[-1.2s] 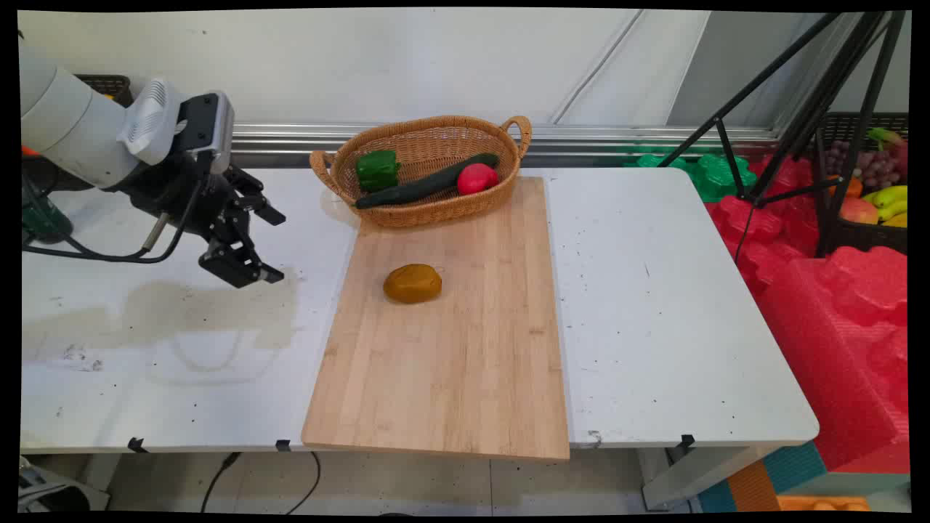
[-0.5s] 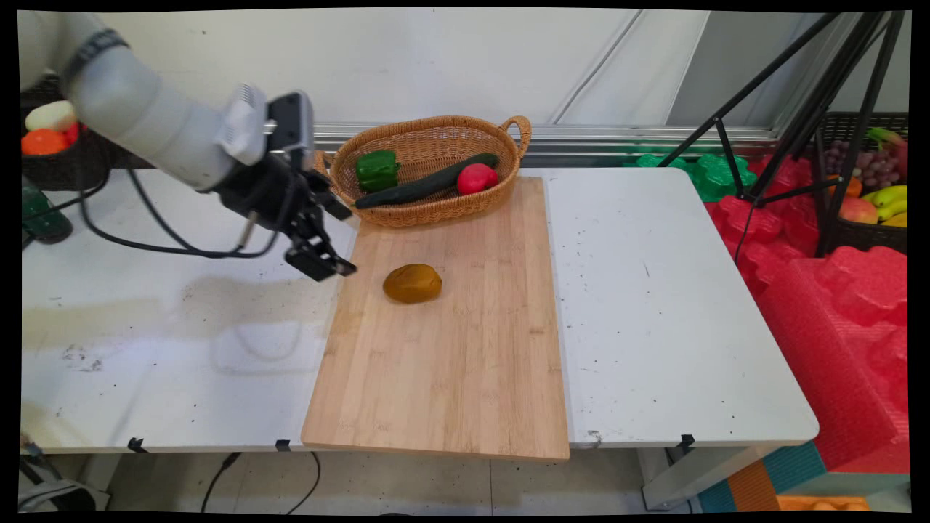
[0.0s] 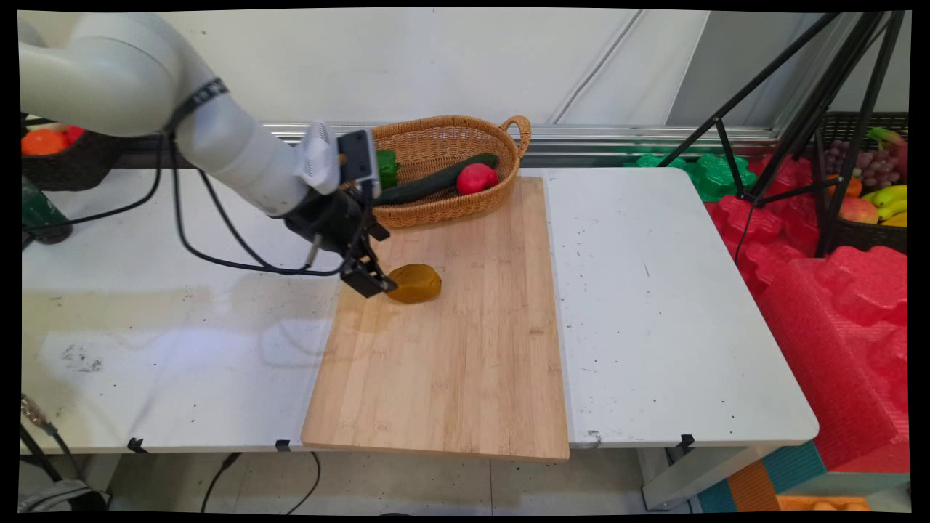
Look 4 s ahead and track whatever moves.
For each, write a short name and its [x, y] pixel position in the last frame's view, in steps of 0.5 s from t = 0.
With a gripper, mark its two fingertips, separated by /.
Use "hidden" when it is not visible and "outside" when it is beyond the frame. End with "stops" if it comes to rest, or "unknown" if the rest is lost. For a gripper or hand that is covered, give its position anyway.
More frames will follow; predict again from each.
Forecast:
brown oval potato: [413, 283] [413, 283] [414, 282] [435, 230] [451, 158] [448, 103] [438, 106] [433, 132] [434, 150]
black two-finger gripper: [394, 286]/[388, 235] [416, 298]/[406, 250] [427, 293]/[420, 264] [448, 241]/[440, 217] [464, 165]/[455, 146] [464, 106]/[449, 92] [453, 108]/[435, 97] [448, 130]/[430, 121] [454, 147]/[421, 133]

